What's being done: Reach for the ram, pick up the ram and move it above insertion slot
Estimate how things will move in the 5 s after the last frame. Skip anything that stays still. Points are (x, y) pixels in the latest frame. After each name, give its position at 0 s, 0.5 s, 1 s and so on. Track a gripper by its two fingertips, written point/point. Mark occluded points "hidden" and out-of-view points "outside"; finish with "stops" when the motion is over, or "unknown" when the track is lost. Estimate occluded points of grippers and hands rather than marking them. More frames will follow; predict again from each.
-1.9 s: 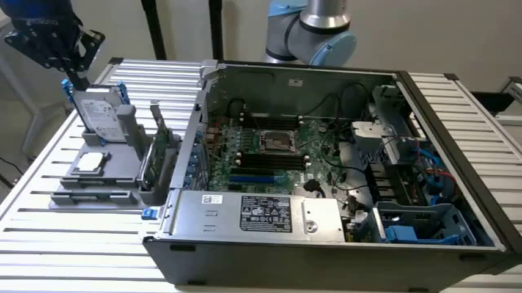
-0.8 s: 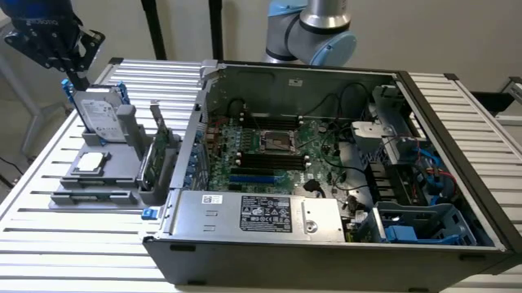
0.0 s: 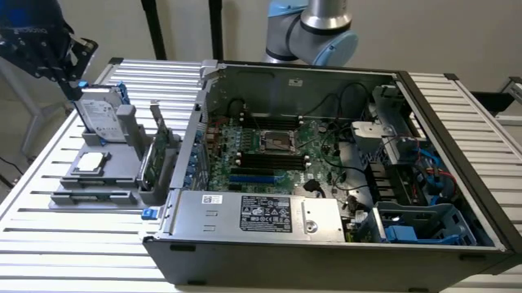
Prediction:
gripper: (79, 97)/(78, 97) (72, 106)/(72, 106) (65, 117)/(65, 117) (62, 121)/(61, 121) stops

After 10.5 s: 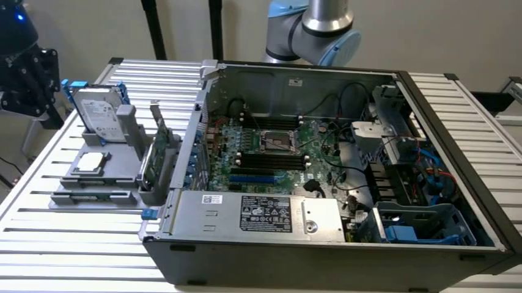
gripper: (57, 127)/(57, 127) (60, 128)/(59, 129) (61, 127)/(59, 130) (65, 128)/(60, 138) (68, 132)/(63, 142) (70, 137)/(65, 147) (73, 141)/(68, 151) (75, 145)/(70, 155) (77, 149)/(73, 159) (79, 153)/(75, 163) (82, 157)/(78, 166)

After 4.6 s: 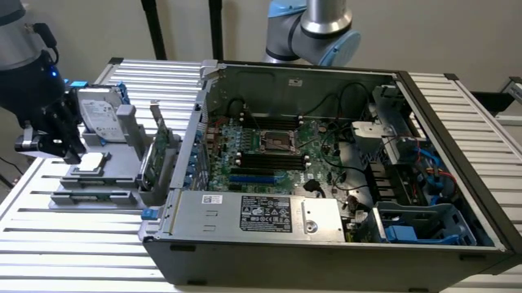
gripper: (80, 154)/(76, 163) (82, 157)/(78, 167) (84, 161)/(80, 170) (87, 164)/(83, 174) (88, 167)/(84, 177) (88, 171)/(84, 180) (89, 174)/(84, 183) (90, 177)/(86, 187) (92, 182)/(87, 192) (93, 185)/(88, 195) (94, 187)/(89, 197)

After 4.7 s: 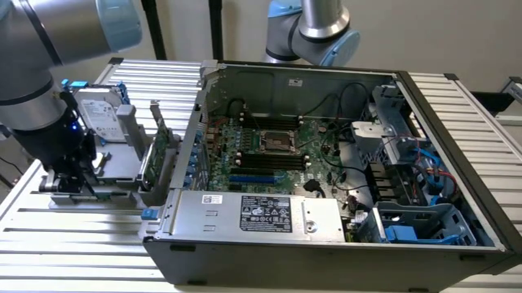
gripper: (93, 186)/(89, 196) (94, 188)/(90, 198) (96, 191)/(92, 201) (97, 193)/(93, 202) stops

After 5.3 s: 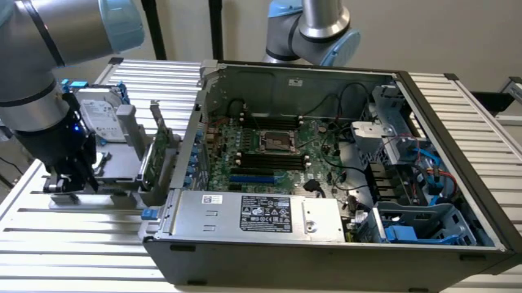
green RAM stick: (89, 190) (84, 183) (79, 176) (80, 167) (84, 159) (93, 151) (102, 142) (111, 134) (122, 124) (136, 120) (144, 118)
gripper: (94, 192)/(93, 194) (89, 185)/(88, 187) (84, 178)/(83, 179) (83, 169)/(83, 171) (90, 161)/(89, 162) (99, 152)/(99, 154) (110, 144)/(109, 146) (122, 135)/(121, 136) (133, 124)/(132, 126) (146, 117)/(145, 118) (162, 116)/(162, 118)

